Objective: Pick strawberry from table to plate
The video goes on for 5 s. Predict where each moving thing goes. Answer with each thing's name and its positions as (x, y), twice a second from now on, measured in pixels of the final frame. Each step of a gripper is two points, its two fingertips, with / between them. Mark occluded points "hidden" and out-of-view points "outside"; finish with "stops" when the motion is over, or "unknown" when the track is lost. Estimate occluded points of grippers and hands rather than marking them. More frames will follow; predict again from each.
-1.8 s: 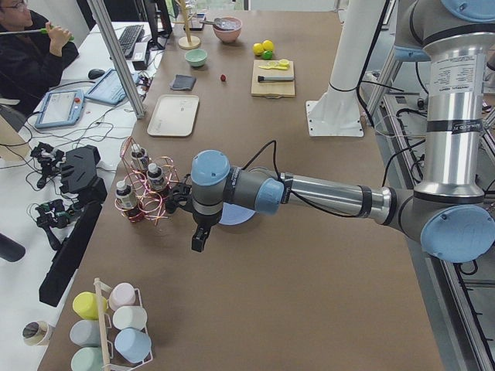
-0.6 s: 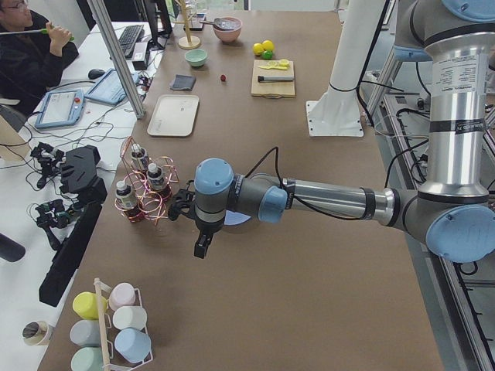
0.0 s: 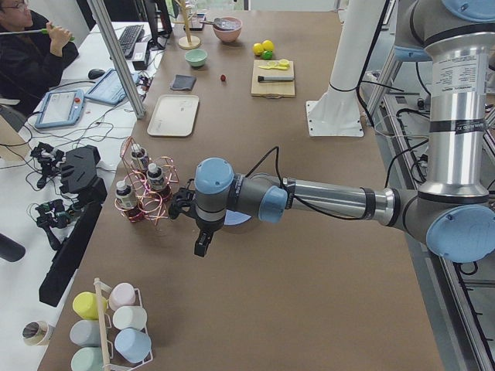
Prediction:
robot's left gripper: (202, 252)/(213, 227) (203, 248)/(214, 223) (203, 240)/(214, 214) (204, 243)/(215, 217) (205, 245)/(215, 219) (205, 243)/(216, 218) (204, 238)/(215, 213) (207, 240)/(216, 216) (215, 231)/(222, 210) (218, 233)/(225, 213) (221, 229)/(225, 217)
robot's right gripper: (236, 3)/outside (236, 4)/outside (236, 4)/outside (236, 4)/outside (236, 4)/outside (237, 5)/outside (238, 6)/(239, 0) (237, 11)/(236, 5) (233, 18)/(233, 13) (231, 23)/(232, 18) (231, 24)/(232, 19)

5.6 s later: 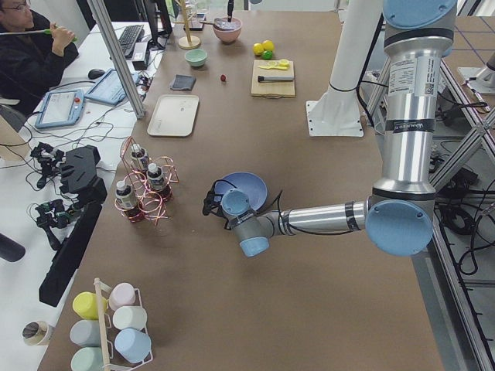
blue plate: (241, 193) (228, 168) (220, 144) (224, 128) (239, 115) (250, 106) (250, 111) stops
robot's left gripper: (230, 216)/(231, 215) (220, 195)/(221, 194) (212, 169)/(212, 168) (221, 147)/(221, 146) (239, 127)/(239, 126) (249, 124)/(249, 123) (249, 130)/(249, 129) (245, 134)/(245, 124) (238, 136)/(239, 120) (229, 138)/(231, 122) (226, 138)/(228, 122)
robot's right gripper: (229, 24)/(230, 19) (227, 28)/(227, 23) (222, 41)/(222, 35) (220, 51)/(220, 45) (221, 58)/(222, 52) (224, 64)/(225, 58) (226, 68)/(227, 61) (227, 71)/(227, 64) (223, 76)/(223, 68) (221, 81)/(222, 73) (222, 82)/(223, 76)

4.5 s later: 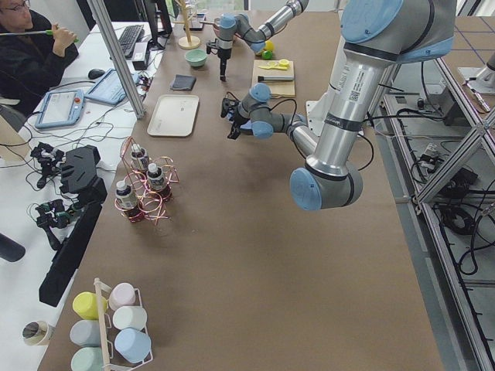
red strawberry: (223, 78) (220, 74) (218, 71) (219, 71) (227, 78) (244, 96) (253, 107) (254, 111) (252, 113) stops
robot's left gripper: (229, 138)/(231, 122) (226, 138)/(228, 122) (225, 137)/(228, 122) (214, 138)/(218, 122) (202, 149)/(208, 133) (195, 177)/(203, 161) (199, 200)/(209, 181) (200, 207)/(209, 189) (199, 207)/(208, 189) (199, 208)/(208, 190) (202, 214)/(211, 195)
robot's right gripper: (221, 81)/(222, 73) (222, 82)/(223, 76) (219, 77)/(220, 74) (216, 67)/(216, 65) (225, 78)/(225, 76) (243, 98)/(243, 95) (256, 112)/(256, 109) (250, 114)/(250, 110) (248, 117)/(248, 112) (243, 106)/(243, 97) (233, 66)/(233, 58)

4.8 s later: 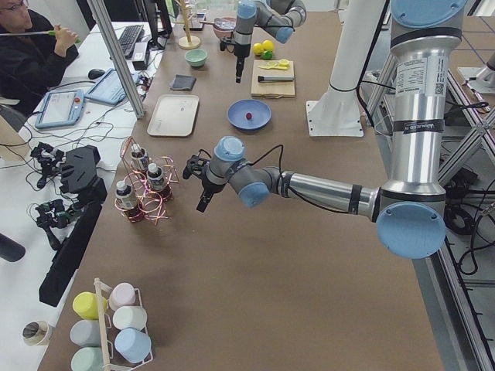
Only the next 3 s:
robot's left gripper: (200, 210)/(209, 191) (203, 222)/(211, 201) (190, 243)/(203, 219) (191, 262)/(205, 237) stops
robot's right gripper: (237, 84)/(239, 75) (229, 50)/(229, 41) (232, 26)/(231, 18) (239, 11)/(239, 4) (245, 8)/(245, 1) stops

